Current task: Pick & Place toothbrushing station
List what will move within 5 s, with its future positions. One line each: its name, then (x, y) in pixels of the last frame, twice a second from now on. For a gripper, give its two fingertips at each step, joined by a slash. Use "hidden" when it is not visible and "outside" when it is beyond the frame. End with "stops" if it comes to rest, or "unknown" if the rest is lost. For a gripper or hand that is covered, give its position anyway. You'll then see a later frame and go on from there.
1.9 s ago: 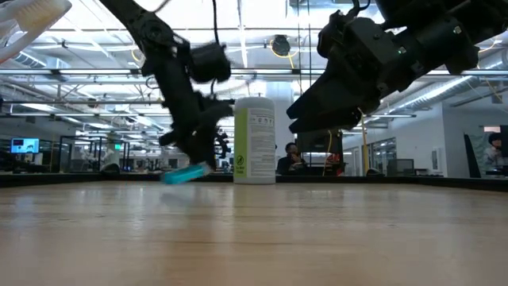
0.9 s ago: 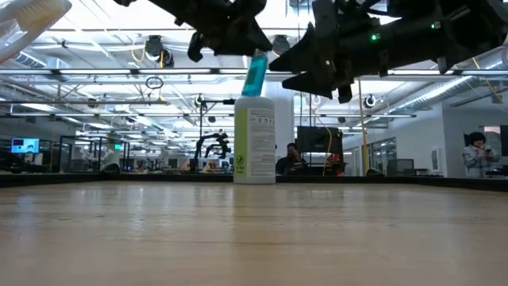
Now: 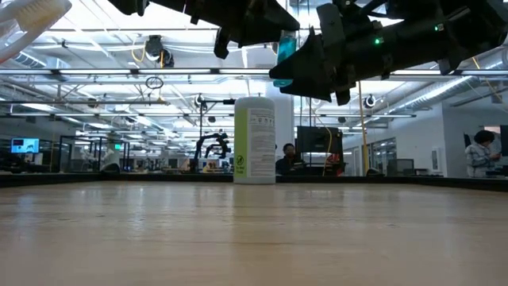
small blue mouthwash bottle: (286, 56) (287, 55) (288, 40) (291, 36) (294, 42) (296, 44) (296, 46) (295, 46) (260, 32) (171, 2) hidden
robot's left gripper: (290, 32)/(297, 25) (290, 32)/(298, 24) (268, 29)/outside (265, 21)/outside (291, 30)/(288, 1) (293, 46)/(287, 19) (296, 31)/(292, 11) (291, 32)/(288, 18) (268, 12)/(265, 1) outside outside
robot's right gripper: (272, 76)/(283, 89) (276, 74)/(280, 79) (273, 62)/(273, 69) (281, 58)/(278, 69) (289, 63)/(284, 74) (289, 65)/(285, 76) (291, 69)/(286, 79) (291, 69)/(286, 80) (288, 59)/(283, 73) (303, 67)/(290, 97) (302, 66)/(289, 95)

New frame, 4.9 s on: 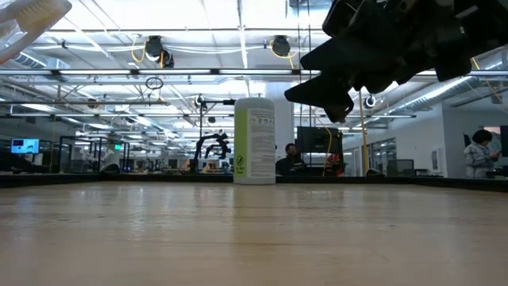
robot's left gripper: outside outside outside outside outside outside outside outside (140, 10)/outside (119, 55)/(112, 43) (121, 64)/(116, 53)
robot's right gripper: (302, 66)/(289, 95) (302, 66)/(289, 95) (302, 66)/(289, 95) (302, 66)/(289, 95) (302, 66)/(289, 95) (302, 67)/(289, 95) (302, 45)/(288, 80) outside outside outside outside/(419, 20)

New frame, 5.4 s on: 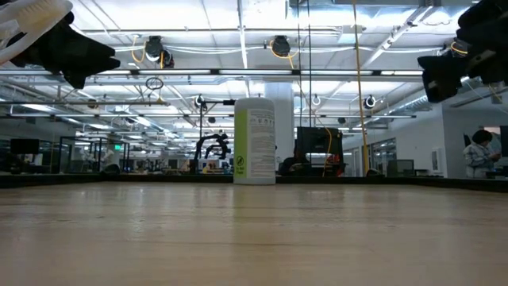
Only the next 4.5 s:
robot's right gripper: (457, 58)/(423, 80) (460, 74)/(423, 83) stops

